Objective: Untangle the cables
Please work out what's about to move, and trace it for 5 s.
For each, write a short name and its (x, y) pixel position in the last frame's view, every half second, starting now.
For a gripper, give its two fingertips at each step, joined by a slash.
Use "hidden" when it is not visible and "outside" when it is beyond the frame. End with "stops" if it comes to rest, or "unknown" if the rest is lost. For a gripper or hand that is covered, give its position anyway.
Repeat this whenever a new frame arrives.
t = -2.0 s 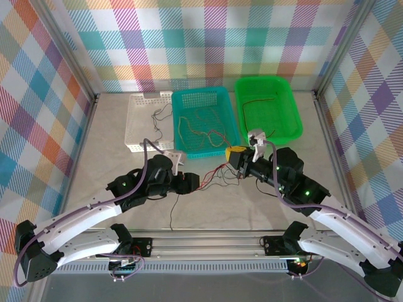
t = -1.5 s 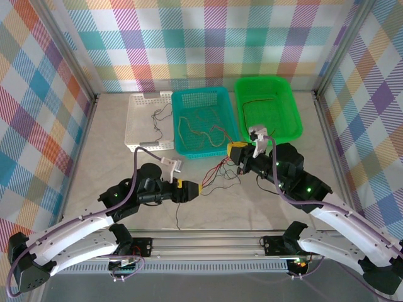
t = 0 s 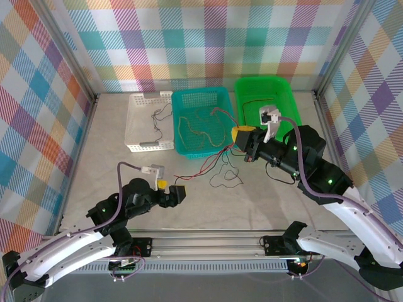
black cable: (196, 173) (182, 166) (135, 150) (140, 112) (142, 98) (149, 95) (154, 94) (147, 84) (144, 86) (148, 97) (153, 108)
black cable: (227, 174) (228, 176) (231, 178) (232, 177) (231, 170) (228, 173) (227, 175) (227, 175) (226, 176) (223, 179) (221, 182)
red cable: (212, 161) (231, 160) (247, 173) (247, 174) (247, 164) (246, 167) (246, 168) (246, 169) (242, 170) (235, 174) (228, 178)
red cable: (222, 139) (243, 143) (256, 164) (258, 166) (258, 152) (253, 153) (251, 154) (251, 154) (248, 155) (242, 158) (237, 162)
robot's left gripper: (167, 183)/(185, 187) (164, 178)/(164, 178) (113, 149)/(113, 149) (126, 110)/(126, 110) (120, 85)/(120, 85) (126, 79)/(126, 79) (126, 80)/(126, 80) (124, 82)/(124, 81) (114, 78)/(114, 78) (125, 92)/(125, 92) (141, 127)/(141, 127)
robot's right gripper: (233, 130)/(234, 129) (248, 131)/(249, 130) (272, 155)/(273, 155) (273, 159)/(273, 159) (274, 143)/(274, 143) (263, 144)/(264, 144) (263, 144)/(263, 144) (262, 144)/(263, 144) (258, 145)/(259, 145) (253, 148)/(254, 148) (245, 151)/(246, 151)

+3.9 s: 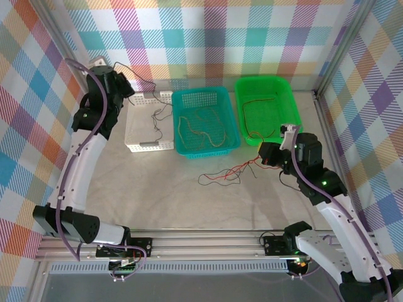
black cable: (143, 84) (147, 95) (152, 106) (156, 117) stops
black cable: (226, 176) (224, 178) (221, 181) (219, 184) (216, 185) (214, 186) (212, 185) (205, 188) stops
red cable: (244, 169) (237, 173) (229, 177) (222, 181) (218, 184) (215, 184) (213, 181) (208, 182) stops
red cable: (249, 154) (243, 158) (238, 161) (232, 165) (227, 167) (223, 166) (220, 161) stops
robot's left gripper: (117, 79)/(117, 79) (121, 87)/(121, 87) (139, 120)/(139, 120) (141, 128)/(141, 128) (138, 120)/(140, 119) (130, 122)/(149, 112) (130, 121)/(149, 109) (186, 150)/(203, 145) (200, 175)/(211, 181) (207, 186)/(215, 192) (204, 184)/(213, 191)
robot's right gripper: (260, 145)/(260, 145) (255, 147)/(256, 147) (247, 150)/(248, 150) (241, 154)/(241, 154) (234, 158)/(235, 158) (231, 156)/(231, 156) (229, 151)/(229, 151) (223, 151)/(224, 151) stops

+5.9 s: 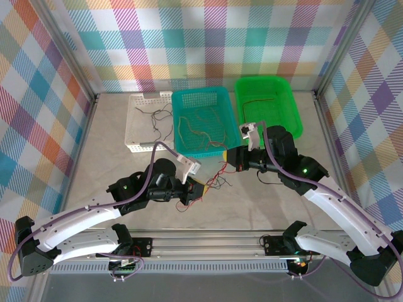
black cable: (205, 189) (221, 189) (237, 189) (244, 188) (245, 186) (245, 186) (246, 186) (245, 183) (245, 181) (243, 188) (241, 194)
red cable: (208, 184) (178, 165) (148, 146) (182, 123) (259, 98) (262, 106) (263, 113) stops
red cable: (218, 161) (237, 164) (256, 167) (263, 164) (263, 157) (260, 162) (258, 164) (258, 158) (259, 151) (262, 148) (267, 148)
robot's left gripper: (206, 187)/(206, 188) (187, 179)/(187, 179) (142, 160)/(142, 160) (166, 147)/(166, 147) (242, 103)/(242, 103) (257, 109)/(257, 109) (249, 116)/(267, 120) (220, 119)/(239, 125) (230, 176)/(247, 191) (241, 174)/(257, 186) (245, 178)/(249, 181)
robot's right gripper: (224, 154)/(224, 154) (243, 155)/(244, 155) (278, 159)/(278, 160) (283, 148)/(284, 149) (282, 151)/(282, 151) (282, 154)/(282, 154) (279, 155)/(280, 155) (276, 149)/(277, 150) (272, 139)/(273, 139) (273, 139)/(273, 140) (278, 141)/(279, 141)

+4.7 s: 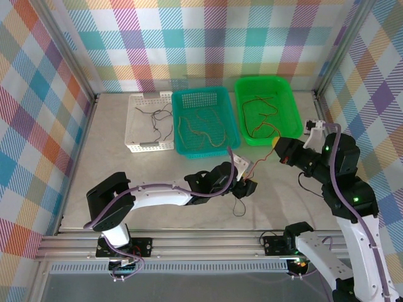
black cable: (241, 195) (240, 193) (228, 189) (231, 190) (233, 192) (233, 193) (229, 194) (225, 191) (215, 181) (179, 147) (152, 112)
red cable: (264, 148) (268, 148) (257, 137) (257, 136) (256, 136) (264, 118) (284, 76) (287, 75) (278, 98) (271, 113) (267, 121)
robot's left gripper: (245, 175)/(255, 183) (244, 175)/(249, 179) (233, 168)/(238, 170) (237, 169)/(241, 172) (240, 177)/(244, 181) (243, 175)/(247, 179) (217, 212)/(224, 220) (218, 201)/(218, 201) (204, 178)/(204, 178) (172, 103)/(172, 103) (129, 51)/(129, 51)
robot's right gripper: (275, 139)/(275, 139) (283, 136)/(284, 136) (277, 120)/(277, 120) (274, 119)/(275, 119) (267, 119)/(268, 119) (275, 117)/(275, 117) (306, 59)/(307, 60) (294, 77)/(295, 78) (294, 86)/(294, 86) (288, 91)/(289, 91) (283, 99)/(284, 99)

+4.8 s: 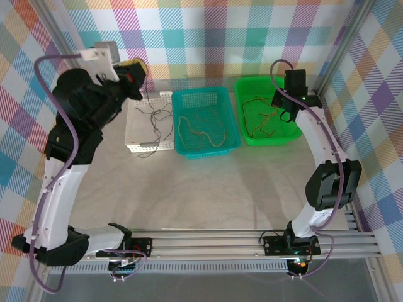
black cable: (151, 121) (154, 98) (154, 116) (154, 128) (156, 131) (154, 132) (152, 133) (151, 134) stops
red cable: (268, 120) (266, 123) (263, 123) (260, 123) (258, 122) (256, 118) stops
robot's left gripper: (141, 61)/(141, 61) (129, 55)/(129, 55) (139, 76)/(139, 76) (147, 96)/(147, 96) (152, 117)/(152, 117) (143, 121)/(143, 121) (138, 121)/(150, 114) (131, 120)/(150, 108) (141, 129)/(157, 114) (145, 128)/(159, 111) (147, 129)/(160, 111)
robot's right gripper: (284, 97)/(285, 97) (282, 101)/(282, 101) (279, 106)/(279, 106) (267, 117)/(268, 117) (263, 118)/(268, 120) (268, 101)/(278, 104) (262, 97)/(273, 102) (237, 100)/(250, 103) (190, 123)/(201, 120) (155, 144)/(165, 135) (143, 137)/(150, 132)

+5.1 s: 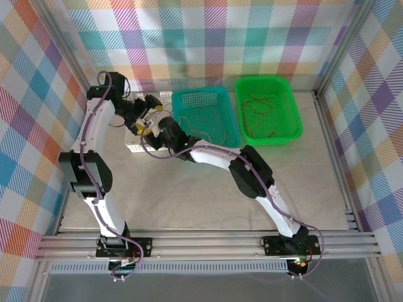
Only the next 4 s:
robot's left gripper: (147, 128)/(160, 110) (141, 121)/(152, 101) (129, 110)/(139, 87) (120, 112)/(132, 89) (110, 151)/(128, 134) (111, 172)/(133, 161) (111, 169)/(134, 160) (120, 161)/(141, 156) (125, 152)/(146, 149)
robot's right gripper: (145, 134)/(149, 131) (150, 131)/(151, 131) (154, 129)/(154, 128) (147, 131)/(163, 123) (160, 113)/(182, 99) (263, 147)/(288, 146) (268, 156)/(290, 157) (266, 145)/(288, 145) (266, 145)/(288, 145)

